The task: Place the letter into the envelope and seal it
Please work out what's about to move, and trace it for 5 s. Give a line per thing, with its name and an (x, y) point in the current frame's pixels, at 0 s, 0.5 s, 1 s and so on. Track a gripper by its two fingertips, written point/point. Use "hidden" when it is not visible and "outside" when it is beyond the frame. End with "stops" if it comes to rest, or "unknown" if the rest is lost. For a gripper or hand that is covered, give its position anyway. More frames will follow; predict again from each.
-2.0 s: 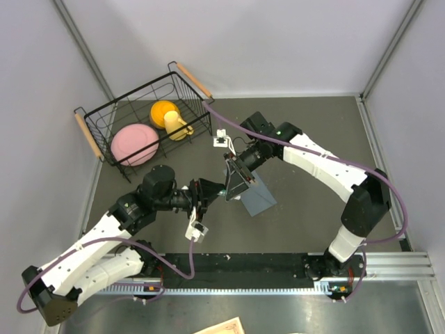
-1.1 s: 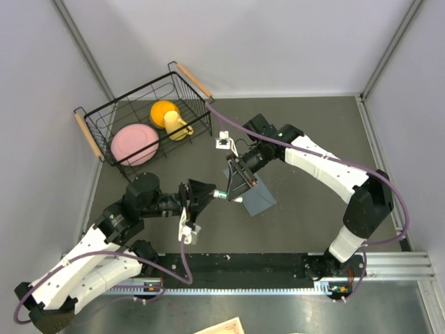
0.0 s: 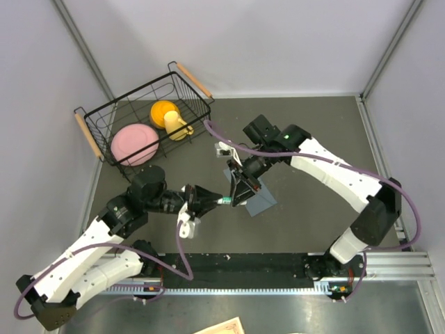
green and white glue stick: (232, 201) (236, 172) (238, 159) (241, 157) (234, 188) (234, 192) (234, 193) (234, 193) (237, 179) (241, 160) (239, 167)
robot's left gripper: (222, 199)/(221, 204) (226, 169)/(228, 172) (227, 160)/(228, 161) (206, 159)/(210, 183) (223, 178)/(222, 192) (226, 186)/(225, 191) (227, 191)/(225, 196) (226, 192)/(225, 196) (229, 179)/(229, 184) (231, 157)/(233, 158) (204, 149)/(210, 178)
robot's right gripper: (231, 205)/(230, 202) (236, 172)/(236, 167) (238, 159)/(237, 154) (241, 160)/(241, 155) (233, 192)/(233, 188) (234, 194)/(233, 191) (233, 195)/(232, 192) (234, 201)/(232, 194) (236, 185)/(236, 182) (240, 159)/(241, 155) (239, 170)/(239, 167)

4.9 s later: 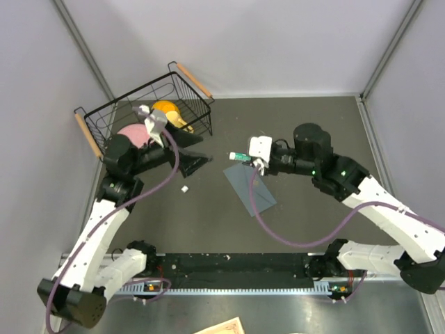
green and white glue stick: (243, 158) (232, 190) (231, 193) (231, 194) (233, 188) (237, 172) (238, 167) (236, 175) (234, 185) (233, 190) (235, 191)
robot's left gripper: (203, 138)/(213, 156) (221, 175)/(220, 193) (224, 186)/(222, 195) (224, 193)/(224, 193) (224, 193)/(223, 195) (231, 166)/(232, 168) (211, 141)/(215, 142) (218, 171)/(216, 193) (225, 185)/(222, 196) (224, 189)/(224, 190) (229, 188)/(228, 190)
robot's right gripper: (243, 160)/(244, 156) (232, 196)/(232, 194) (232, 201)/(232, 198) (232, 201)/(230, 197) (229, 199)/(229, 198) (236, 169)/(236, 165) (237, 162)/(238, 158) (231, 190)/(231, 188) (231, 195)/(231, 194) (231, 196)/(231, 195) (232, 198)/(231, 190)

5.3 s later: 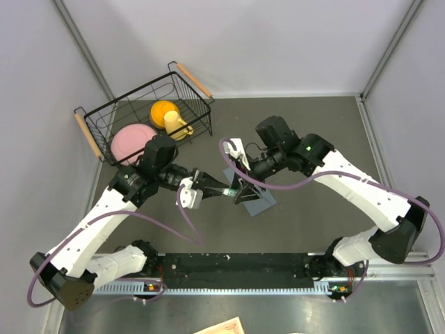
green and white glue stick: (236, 194) (235, 203) (235, 197) (234, 180) (245, 162) (252, 154) (256, 150) (256, 150) (256, 150) (258, 139) (252, 121)
small white cap: hidden hidden hidden (184, 189) (184, 189) (184, 189) (184, 189) (184, 189) (190, 189) (213, 181) (223, 172)
robot's left gripper: (228, 191)/(227, 193) (226, 199)/(225, 201) (227, 195)/(226, 198) (230, 177)/(231, 180) (188, 152)/(197, 161) (182, 175)/(190, 183) (183, 182)/(190, 188) (182, 187)/(189, 192) (190, 188)/(193, 189) (215, 176)/(218, 177) (228, 174)/(228, 179)
robot's right gripper: (233, 201)/(231, 190) (232, 207)/(230, 199) (231, 204)/(230, 202) (233, 182)/(233, 179) (244, 159)/(245, 157) (250, 149)/(252, 147) (251, 151)/(253, 150) (251, 152)/(253, 150) (251, 151)/(253, 150) (254, 145)/(255, 144) (245, 116)/(245, 114)

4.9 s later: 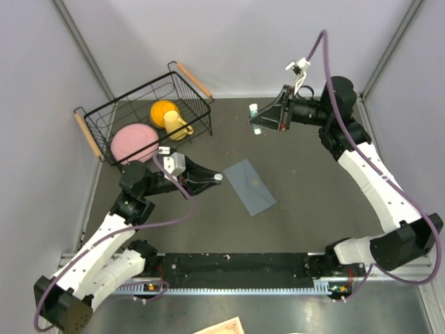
green and white glue stick: (255, 119) (246, 126) (243, 132) (240, 139) (241, 144) (242, 147) (244, 147) (243, 145) (246, 137) (243, 141) (241, 142)
small white cap: (218, 177) (235, 160) (238, 158) (241, 157) (242, 159) (244, 160) (245, 161) (245, 159) (247, 151) (244, 154) (242, 156)
robot's left gripper: (221, 175)/(222, 180) (239, 156)/(240, 162) (245, 153)/(246, 159) (245, 151)/(246, 157) (245, 153)/(246, 158) (247, 156)/(247, 161) (247, 154)/(248, 159) (246, 151)/(247, 156) (229, 148)/(234, 162) (245, 153)/(247, 163) (249, 152)/(249, 159)
robot's right gripper: (248, 120)/(249, 119) (237, 126)/(237, 123) (233, 133)/(233, 131) (232, 140)/(232, 138) (233, 144)/(232, 141) (234, 150)/(234, 147) (236, 149)/(236, 146) (235, 147)/(235, 145) (241, 135)/(242, 134) (237, 139)/(237, 138) (234, 143)/(234, 141)

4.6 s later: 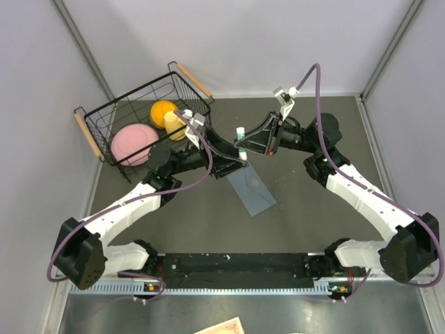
green and white glue stick: (241, 143) (241, 142) (241, 141) (241, 143) (239, 158) (236, 182) (236, 178) (236, 178) (235, 174) (235, 170) (235, 159)
robot's left gripper: (247, 152)/(248, 162) (249, 151)/(250, 159) (251, 153)/(251, 158) (251, 154)/(251, 158) (244, 165)/(244, 170) (242, 189)/(240, 195) (244, 185)/(241, 191) (244, 185)/(241, 191) (244, 186)/(241, 192) (245, 185)/(242, 190) (242, 159)/(243, 163)
robot's right gripper: (235, 142)/(235, 141) (234, 142)/(234, 141) (234, 141)/(234, 140) (235, 143)/(235, 142) (238, 159)/(241, 145) (246, 185)/(237, 158) (237, 183)/(230, 168) (233, 182)/(227, 167) (231, 182)/(226, 170) (227, 174)/(225, 170) (225, 143)/(226, 140)

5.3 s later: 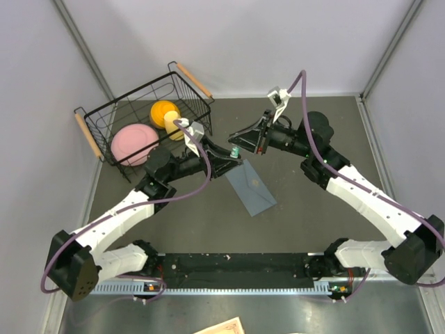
green and white glue stick: (235, 150) (237, 157) (240, 160) (240, 162) (239, 164) (228, 165) (212, 172) (196, 180) stops
small white cap: hidden hidden (238, 170) (239, 172) (238, 174) (226, 178) (209, 184) (192, 190) stops
robot's left gripper: (240, 155)/(242, 159) (242, 163)/(243, 167) (236, 152)/(237, 168) (241, 159)/(240, 166) (243, 161)/(243, 164) (227, 163)/(228, 165) (195, 178)/(198, 179) (190, 186)/(193, 187) (188, 183)/(195, 185) stops
robot's right gripper: (228, 139)/(230, 137) (229, 146)/(229, 144) (233, 147)/(233, 146) (232, 151)/(232, 149) (231, 154)/(230, 152) (238, 139)/(241, 125) (252, 130)/(267, 117) (254, 146)/(270, 135) (254, 148)/(270, 138) stops

